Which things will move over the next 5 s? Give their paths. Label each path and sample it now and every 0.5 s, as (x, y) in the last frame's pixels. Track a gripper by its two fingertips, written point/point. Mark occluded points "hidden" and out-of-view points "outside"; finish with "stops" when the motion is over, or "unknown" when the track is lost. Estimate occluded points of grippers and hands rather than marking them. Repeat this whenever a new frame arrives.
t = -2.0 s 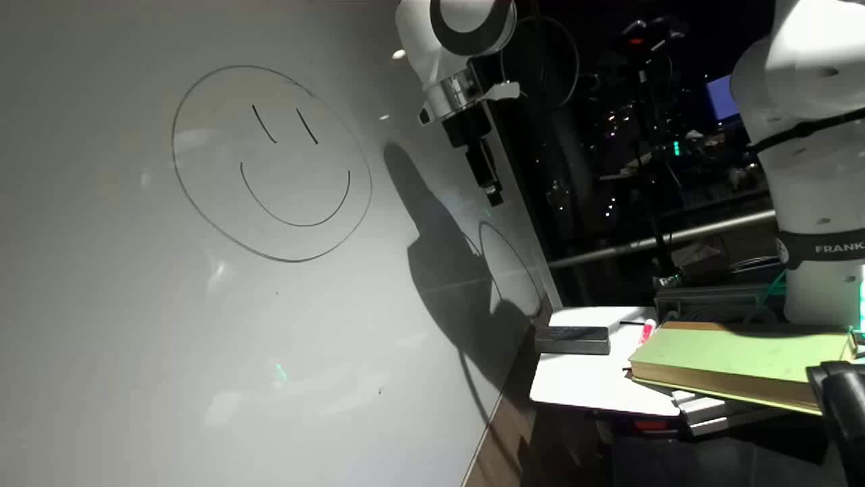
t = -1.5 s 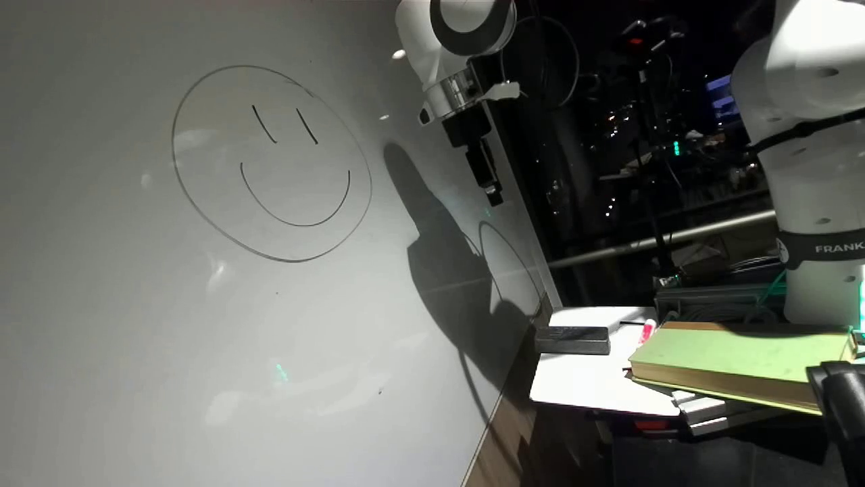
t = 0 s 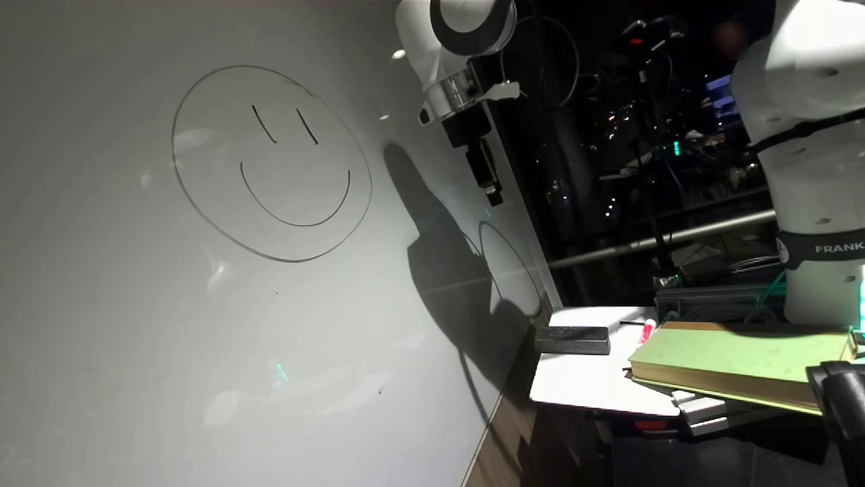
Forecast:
black whiteboard eraser: (572, 340) (572, 340) (572, 340) (572, 340) (572, 340) (572, 340) (572, 340) (572, 339) (574, 338) (565, 340) (505, 316)
gripper: (497, 192)/(497, 204) (497, 192)/(497, 204) (502, 209)/(505, 224) (536, 245)/(540, 267) (552, 284)/(554, 310) (571, 314)/(573, 342) (565, 313)/(568, 342) (571, 315)/(574, 344) (579, 327)/(582, 347) (573, 333)/(577, 350) (516, 313)/(516, 330)

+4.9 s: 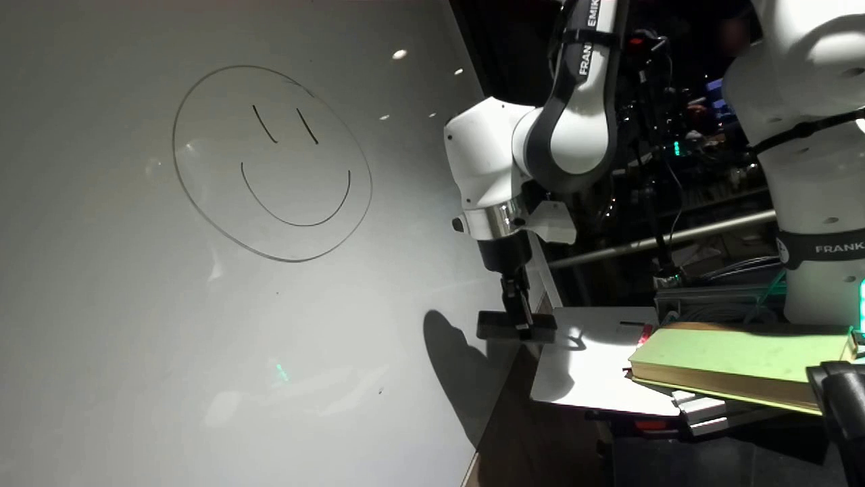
black whiteboard eraser: (516, 326) (430, 250) (408, 234) (390, 224) (370, 218) (359, 189) (349, 161) (346, 127) (346, 118) (360, 146) (376, 188)
gripper: (525, 319)/(526, 337) (444, 247)/(438, 261) (410, 223)/(402, 235) (404, 225)/(394, 238) (387, 219)/(375, 232) (369, 200)/(356, 211) (366, 170)/(351, 180) (364, 137)/(349, 146) (363, 129)/(349, 138) (372, 146)/(360, 157) (395, 201)/(386, 215)

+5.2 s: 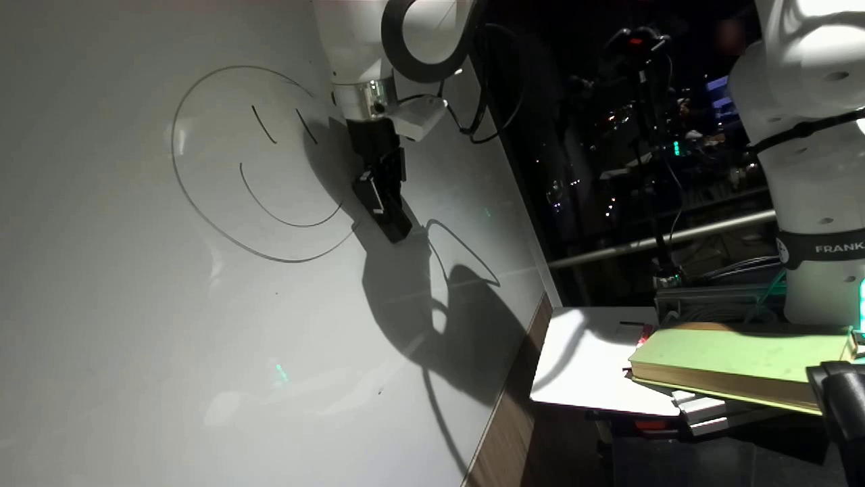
black whiteboard eraser: (383, 207) (344, 223) (276, 243) (245, 242) (251, 231) (308, 226) (350, 213) (363, 192) (355, 160) (321, 121) (235, 104)
gripper: (395, 208)/(385, 222) (359, 223)/(346, 239) (295, 241)/(275, 261) (262, 242)/(239, 263) (273, 231)/(251, 251) (329, 226)/(314, 245) (369, 211)/(358, 228) (380, 194)/(371, 211) (375, 164)/(365, 180) (345, 122)/(333, 136) (253, 108)/(232, 122)

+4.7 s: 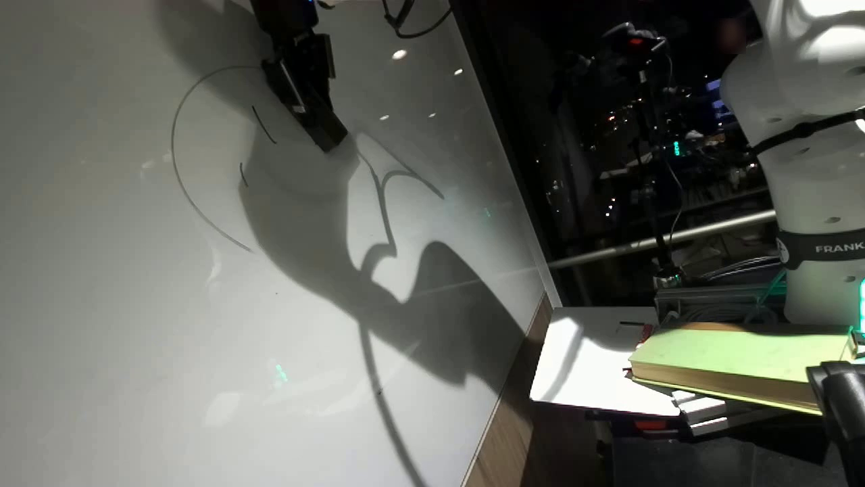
black whiteboard eraser: (304, 107) (200, 103) (189, 108) (208, 146) (237, 206) (245, 243) (237, 241) (225, 207) (217, 156) (209, 104) (207, 82)
gripper: (325, 112)/(311, 126) (228, 114)/(204, 130) (223, 118)/(197, 134) (242, 159)/(220, 178) (267, 205)/(250, 229) (272, 248)/(257, 275) (269, 244)/(253, 271) (252, 209)/(232, 234) (245, 158)/(222, 178) (244, 112)/(220, 128) (247, 89)/(223, 103)

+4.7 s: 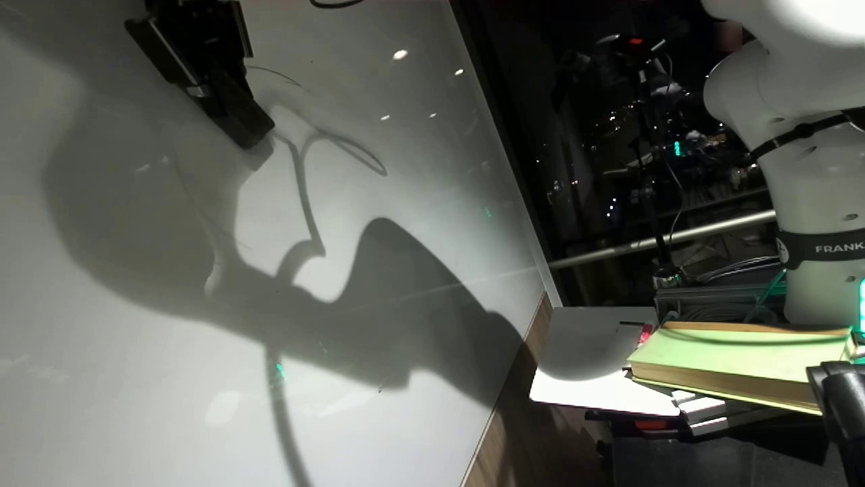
black whiteboard eraser: (207, 87) (207, 79) (207, 71) (213, 71) (256, 81) (328, 104) (362, 107) (370, 103) (354, 126) (305, 135) (268, 119)
gripper: (245, 101)/(222, 116) (248, 87)/(224, 100) (248, 87)/(224, 101) (248, 87)/(224, 100) (287, 96)/(269, 108) (349, 113)/(337, 125) (375, 124)/(365, 133) (390, 99)/(382, 108) (372, 139)/(365, 153) (321, 144)/(311, 159) (289, 127)/(276, 141)

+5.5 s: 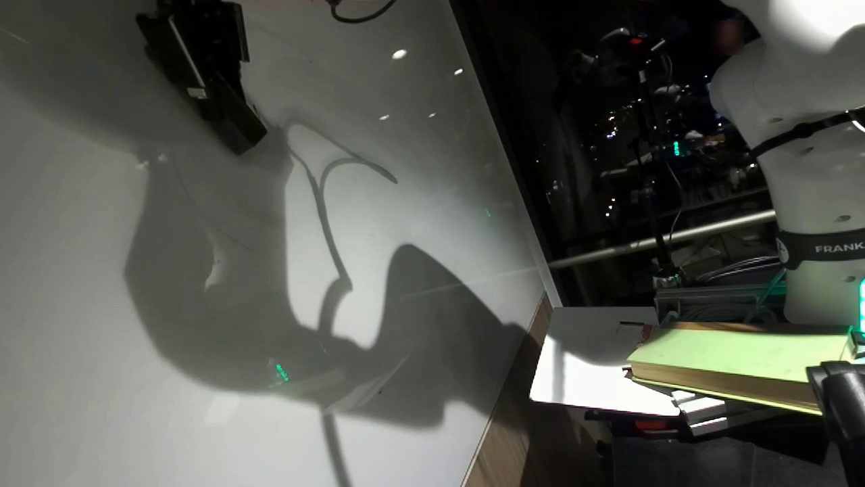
black whiteboard eraser: (205, 96) (191, 108) (216, 92) (232, 70) (231, 60) (204, 56) (179, 91) (159, 127) (150, 151) (156, 159) (210, 218)
gripper: (237, 104)/(218, 119) (217, 122)/(197, 139) (252, 98)/(234, 113) (263, 81)/(245, 95) (265, 72)/(248, 87) (236, 66)/(216, 81) (225, 110)/(205, 128) (203, 145)/(180, 168) (198, 161)/(175, 186) (203, 168)/(181, 194) (247, 216)/(232, 246)

